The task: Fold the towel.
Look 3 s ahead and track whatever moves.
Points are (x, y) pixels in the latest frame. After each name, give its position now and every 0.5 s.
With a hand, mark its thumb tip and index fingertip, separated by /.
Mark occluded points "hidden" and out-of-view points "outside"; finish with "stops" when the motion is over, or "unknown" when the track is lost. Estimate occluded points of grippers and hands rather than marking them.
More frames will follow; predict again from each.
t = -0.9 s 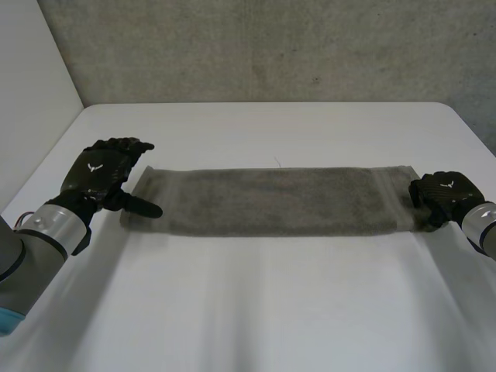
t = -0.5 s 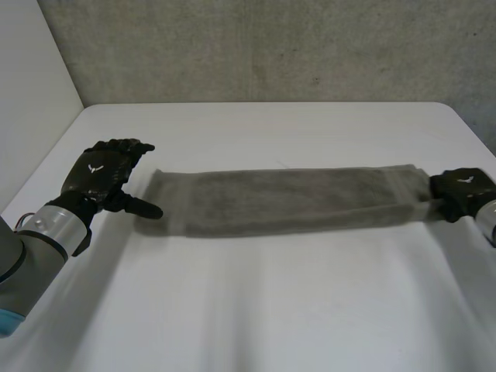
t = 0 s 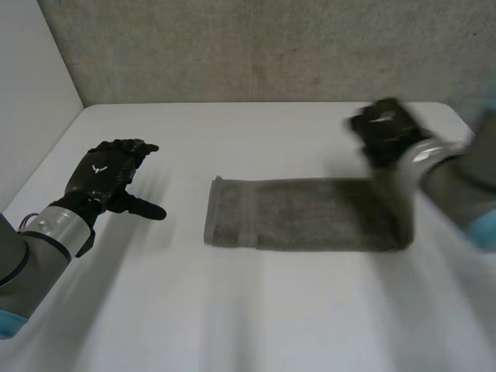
gray towel: (322, 207) (281, 212) (288, 214) (261, 213) (265, 216) (269, 218) (272, 220)
left robot hand: (164, 215)/(157, 148) (195, 200)/(188, 131) (223, 225)/(232, 159) (157, 217)/(178, 146) (186, 224)/(205, 153) (214, 231)/(231, 160) (237, 237)/(253, 165)
right robot hand: (367, 155)/(356, 134) (226, 213)/(215, 196) (350, 234)/(342, 220) (210, 236)/(201, 226) (247, 233)/(234, 205) (284, 231)/(268, 184) (314, 229)/(295, 167)

